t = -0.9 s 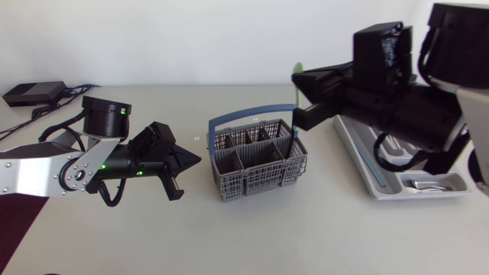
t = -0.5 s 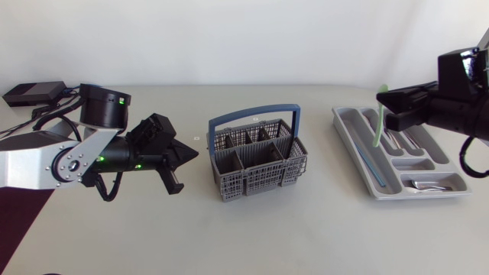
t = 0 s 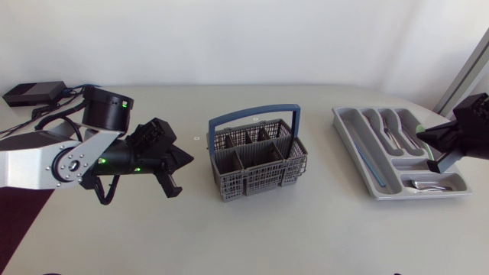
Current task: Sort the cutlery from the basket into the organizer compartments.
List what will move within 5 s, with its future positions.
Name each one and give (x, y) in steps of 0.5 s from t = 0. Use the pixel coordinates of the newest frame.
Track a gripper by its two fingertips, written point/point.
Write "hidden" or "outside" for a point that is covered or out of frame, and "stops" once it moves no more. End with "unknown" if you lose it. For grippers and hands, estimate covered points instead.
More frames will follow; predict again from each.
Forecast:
green plastic spoon: (429, 141) (434, 155) (440, 170) (426, 186) stops
gray cutlery basket with blue handle: (258, 157) (258, 157) (258, 157) (258, 157) (258, 157) (258, 157) (250, 151) (244, 146) (240, 144) stops
robot's left gripper: (193, 165)/(193, 165) (196, 170)/(196, 170) (195, 165)/(195, 165) (194, 161)/(194, 161) (196, 164)/(196, 164) (204, 175)/(204, 175) (208, 174)/(208, 174) (202, 164)/(202, 164) (199, 164)/(199, 164) (182, 151)/(183, 152) (148, 125)/(171, 145)
robot's right gripper: (415, 137)/(415, 137) (422, 165)/(422, 165) (423, 173)/(423, 172) (424, 184)/(431, 170) (368, 146)/(382, 128) (313, 163)/(327, 149) (295, 165)/(308, 150) (286, 166)/(300, 151) (284, 162)/(298, 148) (300, 158)/(318, 141) (316, 150)/(343, 129)

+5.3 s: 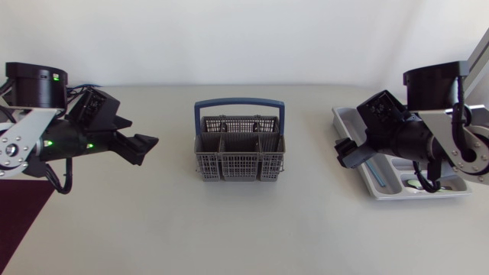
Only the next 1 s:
robot's left gripper: (133, 128)/(160, 147) (102, 117)/(137, 133) (75, 117)/(118, 131)
robot's right gripper: (334, 145)/(366, 125) (362, 142)/(401, 123) (385, 141)/(433, 125)

